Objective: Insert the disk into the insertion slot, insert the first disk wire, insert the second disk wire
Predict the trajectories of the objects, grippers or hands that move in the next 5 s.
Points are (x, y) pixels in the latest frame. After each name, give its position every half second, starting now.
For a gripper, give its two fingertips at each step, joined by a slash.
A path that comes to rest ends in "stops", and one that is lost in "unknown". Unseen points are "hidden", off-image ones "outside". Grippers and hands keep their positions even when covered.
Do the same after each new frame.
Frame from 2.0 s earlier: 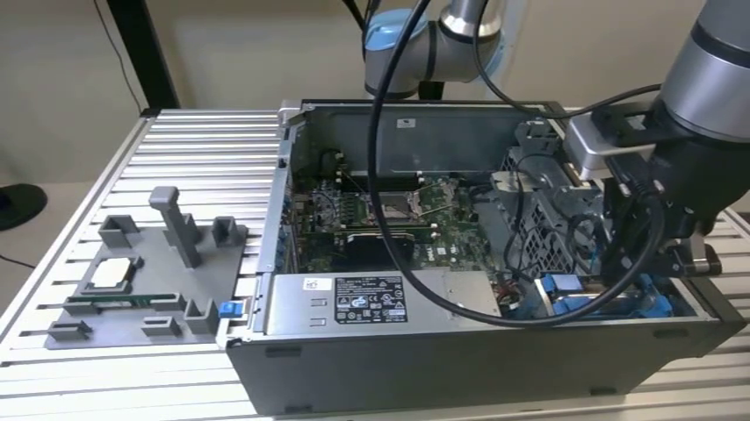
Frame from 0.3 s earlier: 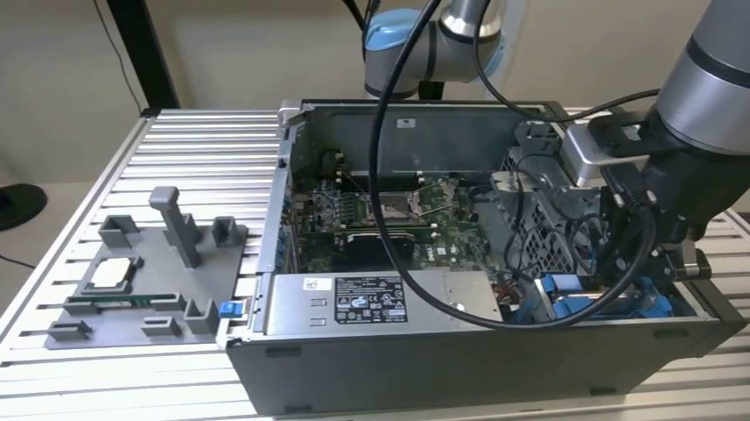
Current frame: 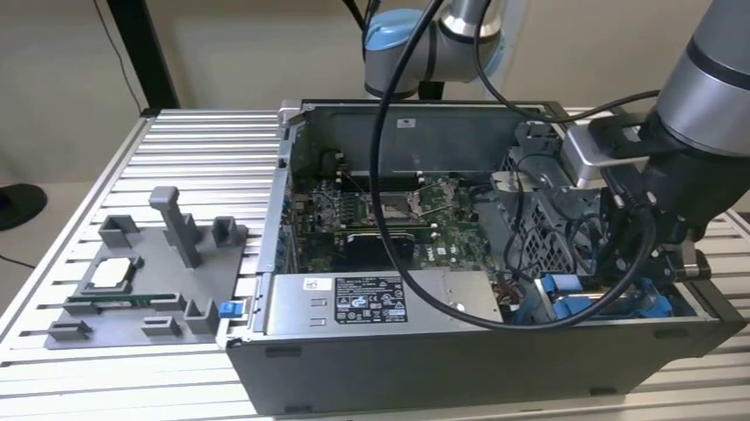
gripper: (610, 264)/(610, 264) (609, 265)/(609, 265) (609, 266)/(609, 266) (609, 266)/(609, 266) (608, 267)/(608, 267) (607, 268)/(607, 268) (606, 270)/(606, 270) (604, 273)/(604, 273) (599, 258)/(612, 285) (591, 233)/(628, 305) (599, 221)/(638, 294)

